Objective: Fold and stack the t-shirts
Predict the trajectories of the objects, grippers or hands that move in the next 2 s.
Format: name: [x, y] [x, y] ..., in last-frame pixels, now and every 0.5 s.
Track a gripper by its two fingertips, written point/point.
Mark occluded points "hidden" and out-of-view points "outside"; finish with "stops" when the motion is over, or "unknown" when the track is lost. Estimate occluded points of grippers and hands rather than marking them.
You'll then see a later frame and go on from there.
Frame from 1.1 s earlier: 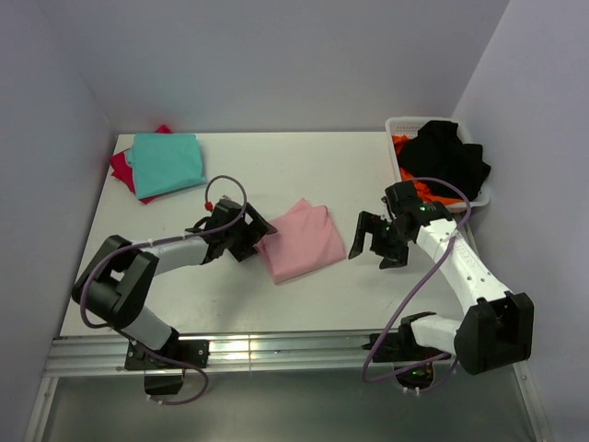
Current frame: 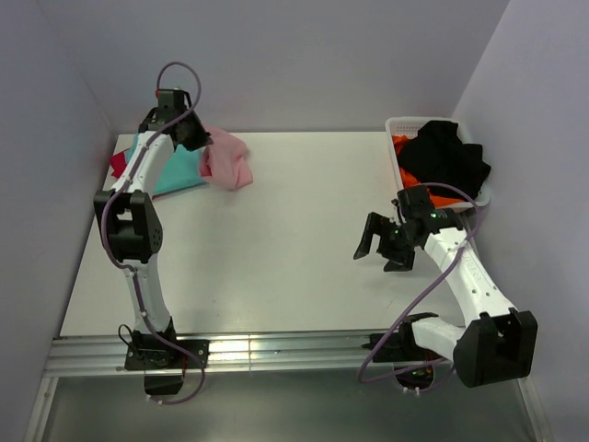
pink t-shirt: [225, 160] [175, 147] [166, 155] stops
robot's left gripper: [211, 141]/[211, 141] [146, 140]/[146, 140] [122, 172]/[138, 149] [191, 217]/[214, 201] [122, 219]/[152, 206]
robot's right gripper: [356, 257]/[383, 268] [355, 259]/[383, 271] [357, 251]/[385, 263] [376, 214]/[403, 223] [398, 184]/[429, 190]

